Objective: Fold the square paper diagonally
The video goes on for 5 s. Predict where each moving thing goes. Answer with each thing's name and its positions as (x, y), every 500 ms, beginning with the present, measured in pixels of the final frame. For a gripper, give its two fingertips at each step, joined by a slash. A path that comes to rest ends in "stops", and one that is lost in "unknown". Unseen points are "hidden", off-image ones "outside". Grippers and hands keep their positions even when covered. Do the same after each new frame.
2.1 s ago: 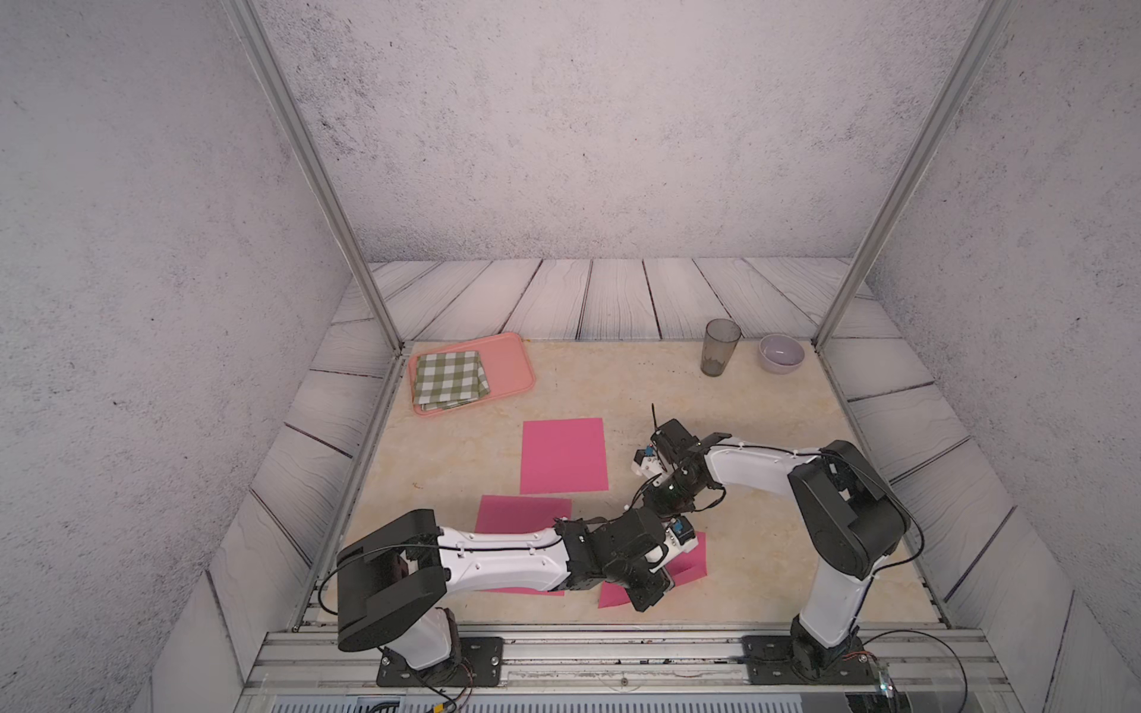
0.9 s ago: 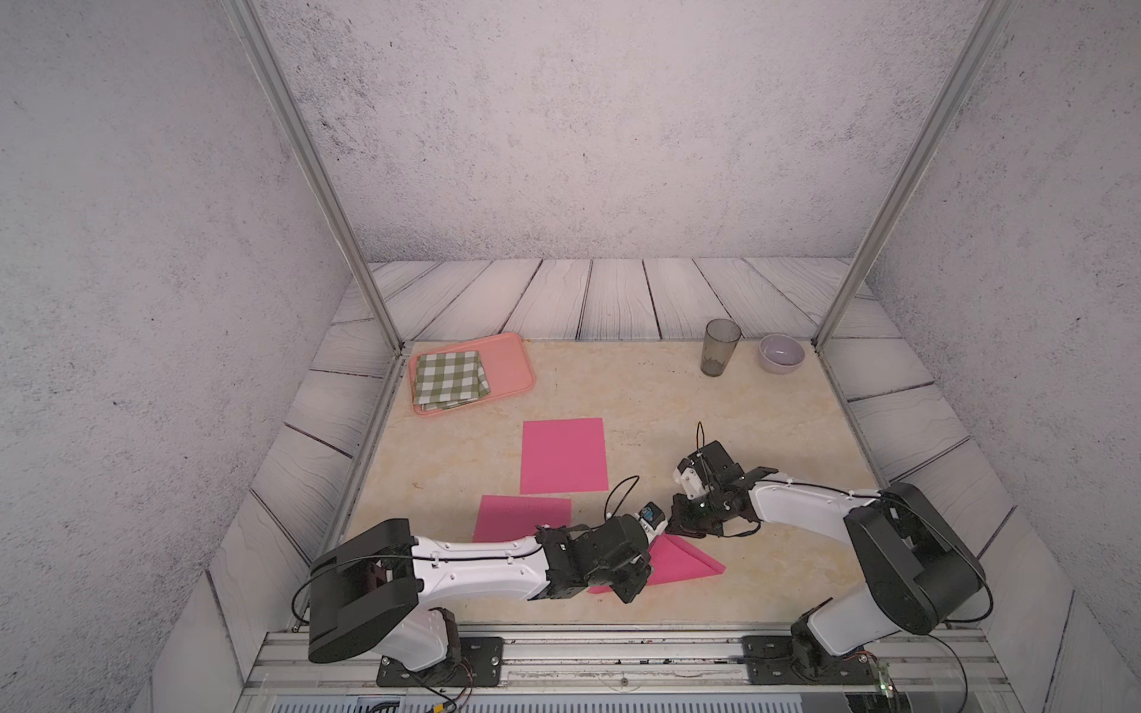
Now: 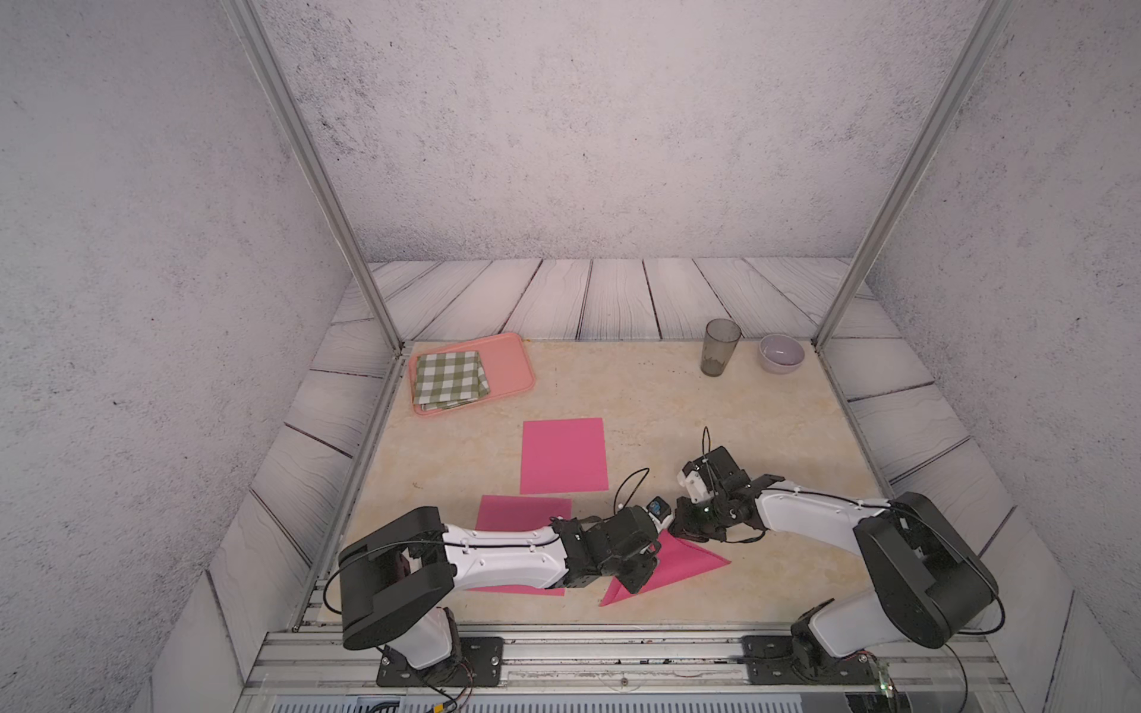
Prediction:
robot's right gripper: (671, 532)/(671, 532) (672, 531)/(674, 532) (675, 532)/(677, 532) (675, 518)/(687, 519) (667, 534)/(678, 533) (661, 528)/(674, 526) (676, 519)/(690, 516) (695, 536)/(709, 537) (695, 541)/(709, 544) (701, 545)/(716, 549) (708, 552)/(722, 556)

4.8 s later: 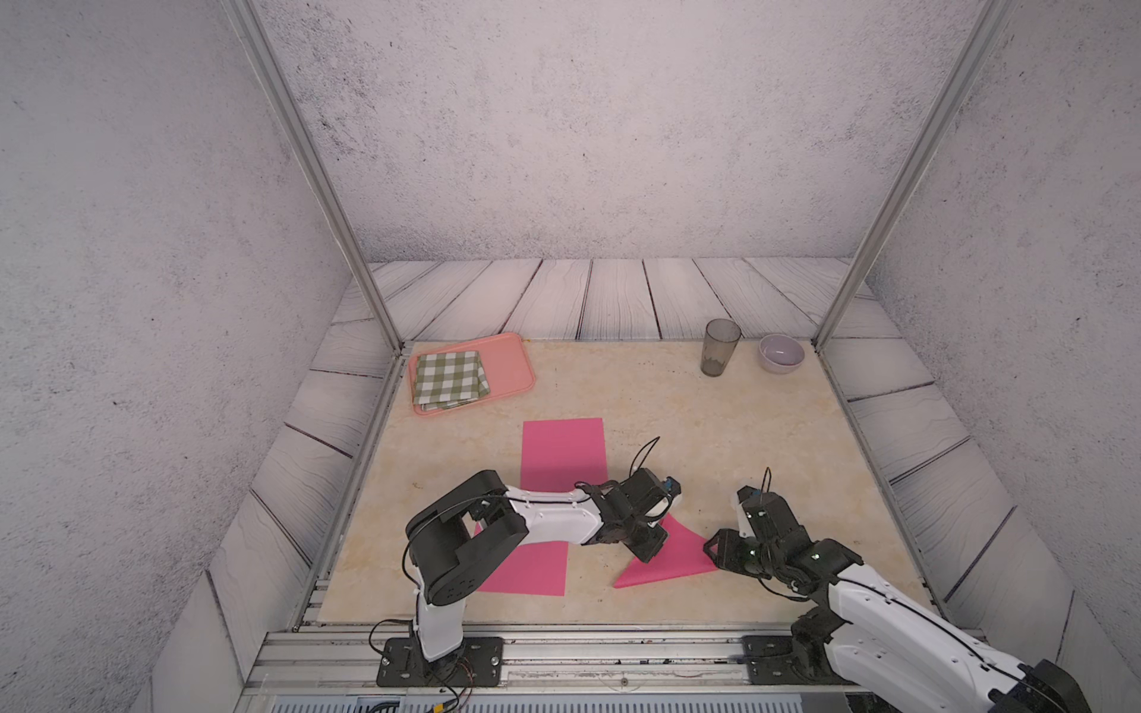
robot's left gripper: (659, 541)/(660, 542) (664, 538)/(665, 538) (655, 530)/(672, 545) (646, 504)/(669, 524) (676, 537)/(677, 537) (676, 554)/(676, 554) (667, 559)/(667, 559) (668, 558)/(668, 558) (668, 558)/(668, 558) (668, 552)/(678, 558) (684, 554)/(684, 554)
robot's right gripper: (705, 548)/(720, 552) (714, 553)/(723, 557) (716, 552)/(721, 554) (717, 552)/(720, 553) (717, 551)/(719, 552) (712, 545)/(714, 545) (711, 543)/(713, 544) (709, 530)/(715, 532) (700, 557)/(703, 559) (700, 554)/(701, 555) (695, 548)/(696, 548)

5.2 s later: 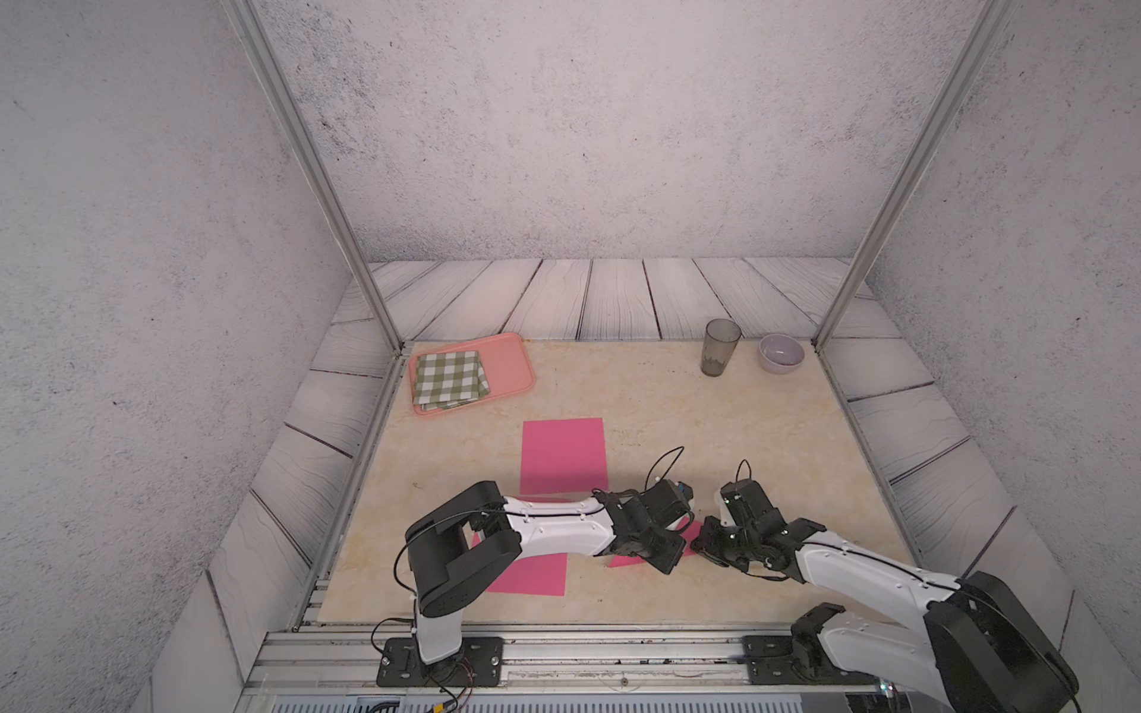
robot's left gripper: (675, 553)/(676, 554) (671, 555)/(672, 555) (663, 557)/(663, 558) (646, 569)/(647, 569) (624, 583)/(625, 584) (633, 549)/(634, 550) (658, 559)/(658, 560) (653, 565)/(653, 565) (649, 565)/(649, 565) (636, 574)/(637, 574) (638, 588)/(639, 588)

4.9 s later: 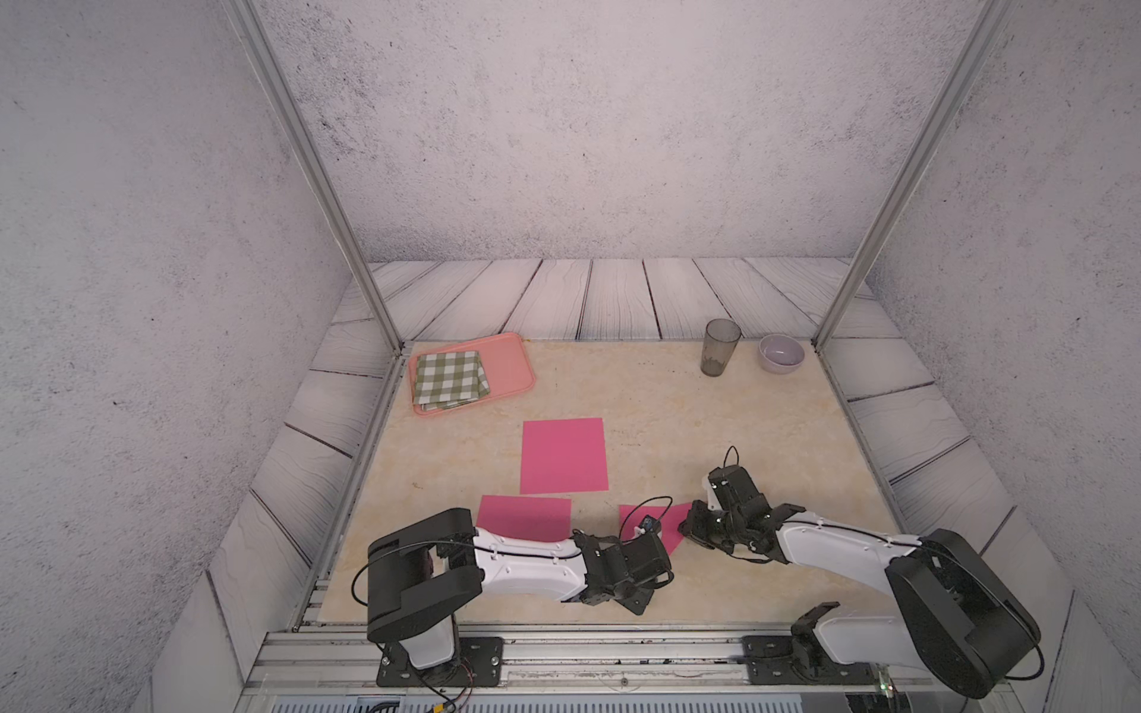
robot's left gripper: (639, 586)/(640, 586) (632, 599)/(633, 600) (606, 589)/(606, 590) (648, 541)/(649, 541) (653, 560)/(654, 561) (659, 563)/(660, 563) (665, 561)/(665, 562) stops
robot's right gripper: (683, 532)/(684, 532) (683, 532)/(683, 532) (683, 532)/(683, 532) (683, 531)/(683, 531) (683, 532)/(683, 532) (682, 528)/(682, 529) (689, 523)/(689, 524) (708, 515)/(708, 515) (720, 512)/(721, 512) (702, 525)/(702, 525) (697, 517)/(698, 518)

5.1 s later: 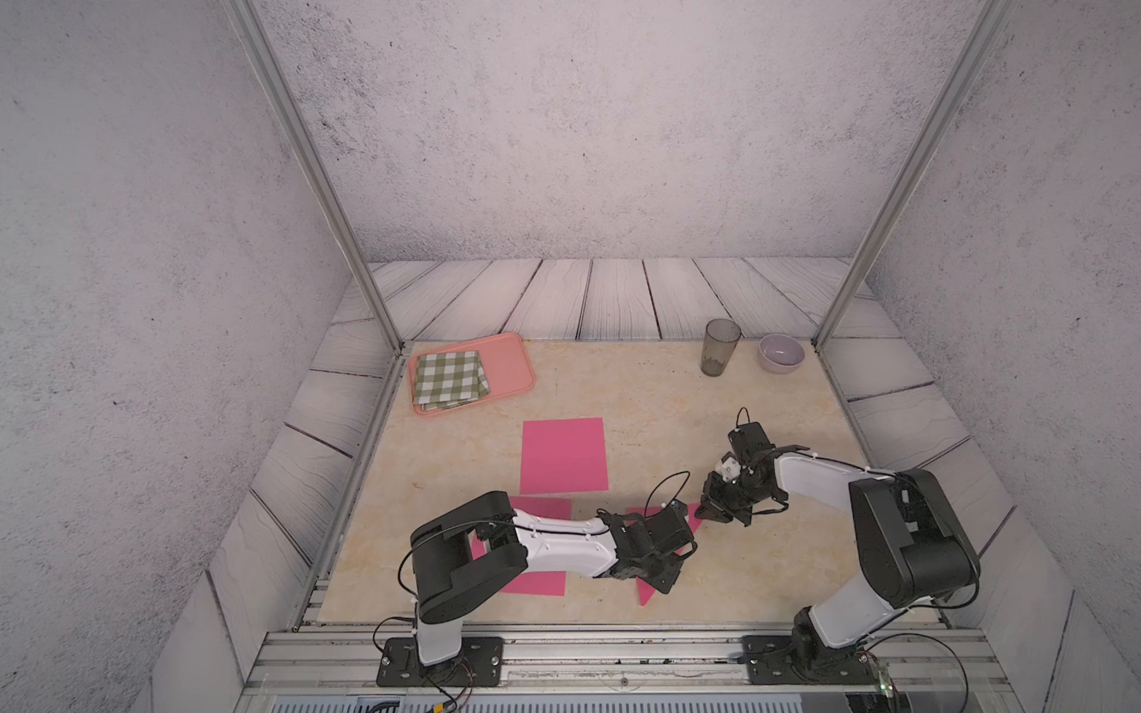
pink paper sheet: (661, 538) (661, 538) (661, 538) (661, 538) (662, 538) (664, 538) (670, 532) (681, 522) stops
robot's left gripper: (667, 570)/(668, 570) (665, 571)/(665, 571) (660, 573)/(660, 573) (655, 575)/(655, 576) (658, 571)/(658, 571) (654, 564)/(655, 565) (642, 541)/(645, 544) (597, 531)/(603, 535) (574, 534)/(583, 537) (583, 531)/(593, 534) (522, 529)/(551, 528)
robot's right gripper: (699, 515)/(699, 515) (709, 508)/(709, 508) (719, 508)/(719, 509) (724, 507)/(724, 507) (714, 484)/(718, 487) (684, 516)/(687, 518) (689, 514)/(691, 515) (726, 494)/(728, 496) (739, 476)/(744, 480) (715, 487)/(725, 492) (689, 520)/(699, 526)

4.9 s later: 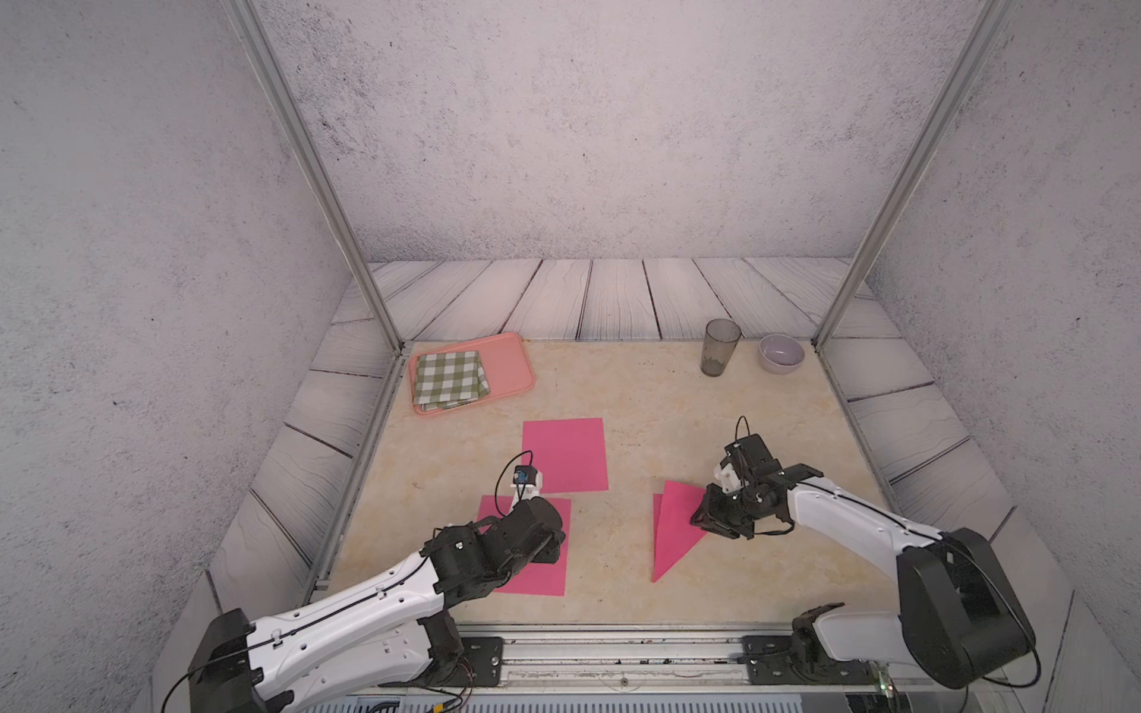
pink paper sheet: (686, 520) (672, 504) (686, 479) (693, 476) stops
pink paper sheet: (521, 545) (521, 545) (521, 545) (522, 544) (576, 553) stops
robot's left gripper: (536, 523)/(559, 524) (504, 538)/(543, 534) (514, 557)/(553, 554) (537, 559)/(572, 561) (596, 566)/(631, 572) (583, 516)/(622, 518) (524, 536)/(559, 536) (516, 531)/(550, 526) (524, 549)/(555, 544) (528, 556)/(558, 550) (537, 526)/(570, 522)
robot's right gripper: (692, 521)/(702, 526) (680, 501)/(689, 506) (690, 474)/(702, 481) (699, 471)/(714, 478) (707, 512)/(723, 520) (692, 542)/(712, 549) (643, 571)/(668, 576) (609, 585)/(634, 587) (600, 578)/(617, 582) (636, 570)/(652, 575) (628, 568)/(652, 571)

